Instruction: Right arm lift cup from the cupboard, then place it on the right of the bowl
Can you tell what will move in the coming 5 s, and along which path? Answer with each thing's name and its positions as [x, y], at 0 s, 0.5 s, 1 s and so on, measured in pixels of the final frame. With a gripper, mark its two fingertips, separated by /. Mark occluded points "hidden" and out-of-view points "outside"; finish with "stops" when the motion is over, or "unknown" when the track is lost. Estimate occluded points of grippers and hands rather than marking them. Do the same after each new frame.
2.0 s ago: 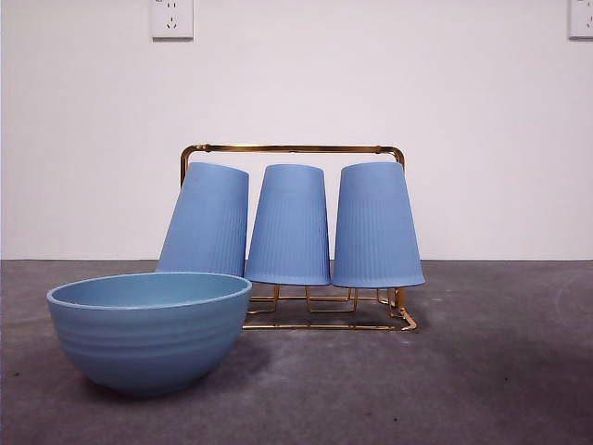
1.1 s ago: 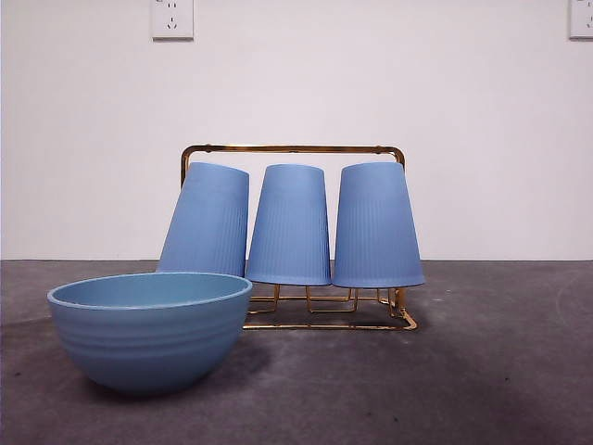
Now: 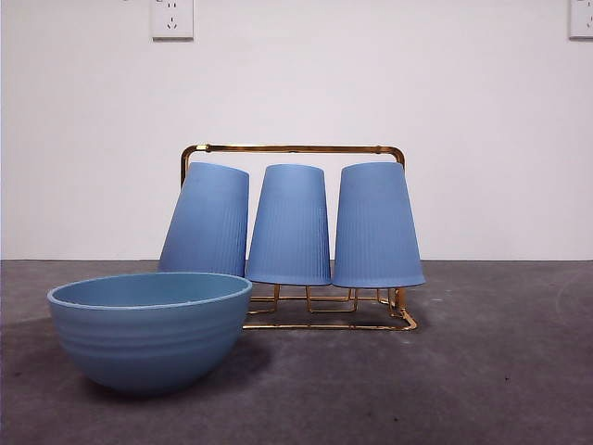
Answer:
blue ribbed cup: [377, 227] [377, 227] [377, 227] [377, 227] [377, 227] [378, 227] [383, 210] [396, 130] [395, 95] [368, 153] [314, 169]
left gripper: outside [123, 20]/[169, 0] [116, 45]/[163, 0] [116, 46]/[163, 0] [114, 48]/[162, 0] [109, 54]/[157, 0] [107, 58]/[155, 0] [110, 73]/[158, 0] [131, 112]/[179, 6] [163, 144]/[212, 19] [196, 164]/[246, 28]
right gripper: outside [514, 0]/[569, 10] [502, 0]/[561, 39] [431, 7]/[505, 84] [361, 108]/[443, 134] [339, 186]/[412, 188] [348, 178]/[410, 170] [367, 93]/[432, 91] [379, 41]/[448, 61] [371, 82]/[442, 135] [333, 93]/[395, 171]

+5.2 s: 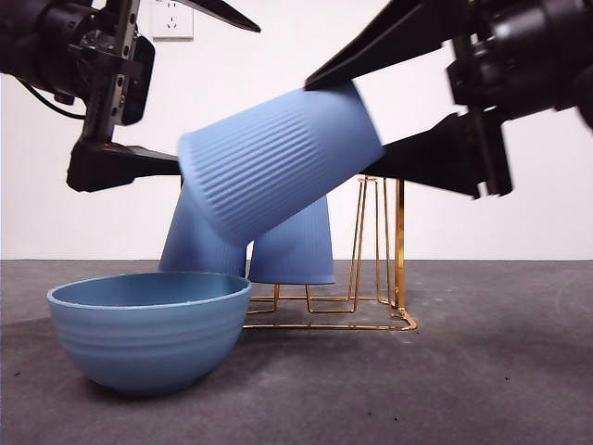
blue ribbed cup: [278, 159] [235, 147] [231, 160] [259, 172] [305, 206] [323, 284] [334, 297] stops
left gripper: [211, 169]/[260, 31] [223, 116]/[237, 93] [245, 114]/[251, 104] [286, 123]/[293, 116] [346, 168]/[354, 165] [357, 258]/[382, 262] [334, 237]/[414, 239] [312, 138]/[428, 113] outside outside outside
right gripper: [305, 86]/[358, 172] [269, 85]/[317, 184] [293, 62]/[350, 195] [385, 27]/[446, 163] outside outside outside outside outside outside outside

